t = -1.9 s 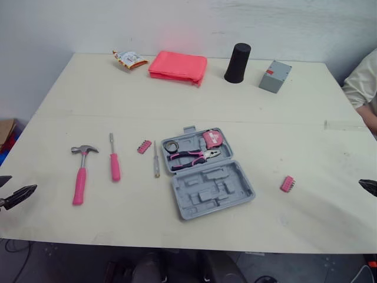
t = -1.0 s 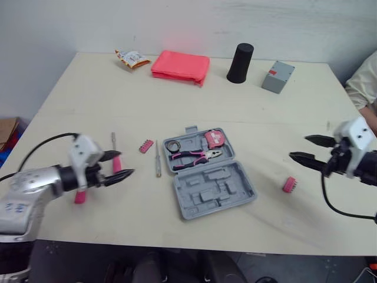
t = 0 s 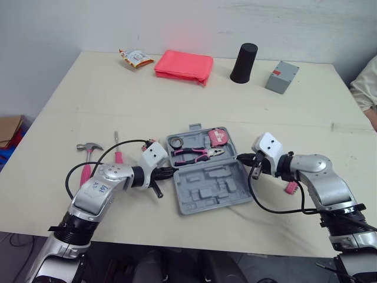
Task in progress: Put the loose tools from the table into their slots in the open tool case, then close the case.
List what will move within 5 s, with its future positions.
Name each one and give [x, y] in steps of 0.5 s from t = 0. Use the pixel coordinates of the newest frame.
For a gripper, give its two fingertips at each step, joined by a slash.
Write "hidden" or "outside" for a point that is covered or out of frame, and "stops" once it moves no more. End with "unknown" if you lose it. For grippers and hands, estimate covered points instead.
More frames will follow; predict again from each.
grey plastic tool case: [209, 170] [208, 182] [210, 190] [213, 193] [215, 194] [216, 194] [218, 194] stops
clear tester screwdriver: [160, 159] [161, 159] [160, 159] [160, 160] [162, 160] [163, 160] [166, 159] [169, 158] [164, 156] [170, 160] [199, 186]
pink-handled hammer: [87, 170] [87, 170] [87, 170] [87, 170] [88, 170] [89, 169] [93, 168] [97, 166] [99, 165] [97, 165] [95, 166]
pink bit holder: [149, 145] [149, 145] [149, 146] [150, 146] [151, 146] [152, 146] [155, 145] stops
pink-handled screwdriver: [118, 156] [119, 156] [118, 157] [119, 157] [121, 157] [122, 156] [125, 155] [129, 154] [130, 153] [128, 153] [127, 153]
left gripper: [178, 169]/[178, 171] [178, 173]/[178, 175] [173, 181]/[173, 183] [107, 189]/[117, 194] [30, 184]/[55, 195] [90, 168]/[115, 177] [140, 164]/[162, 166] [158, 163]/[175, 165] [160, 162]/[165, 163] [163, 166]/[167, 170] [182, 186]/[182, 192]
right gripper: [237, 156]/[237, 158] [240, 175]/[240, 177] [248, 185]/[248, 187] [293, 177]/[286, 186] [336, 164]/[320, 184] [281, 157]/[271, 184] [237, 168]/[233, 202] [231, 170]/[226, 205] [232, 167]/[226, 202] [233, 159]/[227, 193] [239, 182]/[236, 216]

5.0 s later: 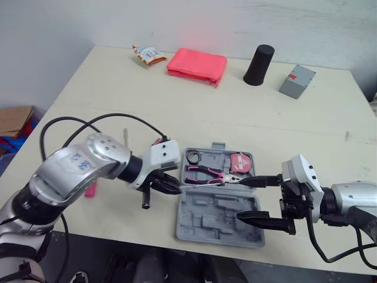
grey plastic tool case: [220, 196] [220, 196] [220, 196] [220, 196] [220, 195] [218, 193] [218, 190] [217, 189] [216, 189] [214, 189] [211, 190]
clear tester screwdriver: [199, 186] [207, 193] [211, 194] [214, 196] [214, 196] [213, 193] [211, 189] [209, 187] [209, 187] [207, 187] [204, 188]
left gripper: [182, 186]/[182, 192] [193, 189]/[194, 196] [197, 189]/[197, 196] [199, 191]/[199, 197] [201, 191]/[201, 198] [199, 186]/[199, 199] [199, 174]/[196, 185] [203, 177]/[200, 183] [205, 183]/[204, 186] [204, 183]/[203, 186] [201, 189]/[200, 192]
right gripper: [239, 182]/[236, 216] [244, 183]/[238, 215] [246, 183]/[238, 214] [251, 186]/[242, 215] [252, 186]/[243, 216] [252, 186]/[242, 216] [252, 185]/[242, 214] [252, 184]/[242, 212] [252, 185]/[242, 212] [252, 184]/[242, 212] [253, 181]/[242, 208]

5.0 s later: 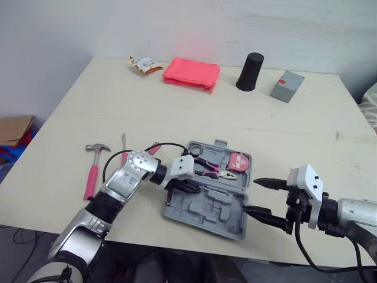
pink-handled hammer: [94, 170] [92, 171] [90, 172] [89, 172] [92, 169] [94, 168] [142, 160] [184, 160] [196, 177] [209, 194] [214, 201]
pink bit holder: hidden hidden hidden [298, 196] [299, 196] [300, 196] [303, 198] [305, 199] [304, 198] [302, 196] [300, 196]
left gripper: [201, 189]/[200, 192] [134, 186]/[143, 189] [66, 184]/[87, 186] [27, 174]/[55, 177] [68, 174]/[96, 174] [85, 178]/[99, 177] [134, 162]/[140, 168] [175, 155]/[177, 167] [191, 167]/[191, 179] [207, 180]/[206, 191] [214, 189]/[212, 198]
right gripper: [253, 181]/[242, 208] [293, 180]/[279, 203] [333, 178]/[316, 198] [347, 170]/[330, 189] [254, 155]/[250, 188] [226, 149]/[226, 188] [246, 164]/[245, 199] [263, 177]/[261, 208] [265, 180]/[260, 211] [267, 184]/[259, 214] [267, 185]/[259, 215]

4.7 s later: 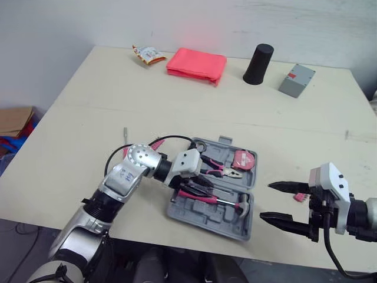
left gripper: [213, 185]/[211, 196] [214, 191]/[213, 199] [215, 197]/[214, 201] [192, 181]/[194, 187] [112, 163]/[126, 172] [49, 175]/[74, 181] [69, 164]/[93, 172] [106, 153]/[127, 163] [143, 143]/[160, 155] [145, 144]/[161, 156] [148, 146]/[154, 150]
right gripper: [267, 185]/[259, 215] [267, 186]/[259, 215] [267, 186]/[258, 215] [288, 187]/[276, 213] [339, 190]/[321, 209] [367, 188]/[347, 205] [339, 177]/[321, 197] [284, 167]/[271, 193] [229, 156]/[220, 189] stops

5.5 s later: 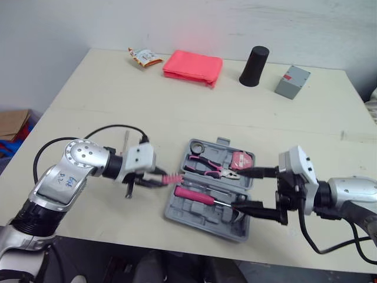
pink bit holder: [173, 179] [177, 203] [183, 204] [185, 201] stops
left gripper: [167, 173]/[167, 185] [174, 195]/[169, 206] [179, 195]/[174, 207] [182, 189]/[176, 204] [186, 184]/[178, 201] [186, 187]/[180, 198] [185, 190]/[182, 196] [155, 186]/[160, 191] [81, 173]/[103, 182] [122, 143]/[138, 161] [209, 152]/[207, 188]
right gripper: [236, 172]/[230, 205] [235, 184]/[230, 218] [236, 181]/[229, 214] [236, 179]/[229, 211] [237, 179]/[229, 211] [237, 177]/[229, 208] [238, 175]/[230, 206] [264, 176]/[252, 203] [329, 183]/[308, 199] [320, 187]/[293, 198] [305, 188]/[279, 189]

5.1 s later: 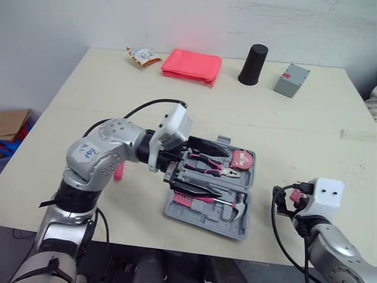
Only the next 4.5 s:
pink bit holder: [297, 195] [296, 193] [297, 192] [287, 194] [255, 202] [222, 209] [212, 209] stops
left gripper: [229, 155]/[223, 196] [234, 154]/[225, 194] [232, 152]/[225, 192] [226, 156]/[219, 194] [206, 169]/[200, 205] [187, 182]/[181, 216] [185, 184]/[180, 218] [187, 183]/[182, 217] [187, 181]/[183, 215] [184, 174]/[183, 206]
right gripper: [302, 187]/[276, 187] [306, 193]/[282, 195] [305, 194]/[290, 196] [291, 196]/[283, 198] [259, 200]/[253, 207] [227, 205]/[223, 216] [216, 204]/[213, 216] [212, 202]/[209, 214] [210, 203]/[208, 212] [213, 201]/[212, 205]

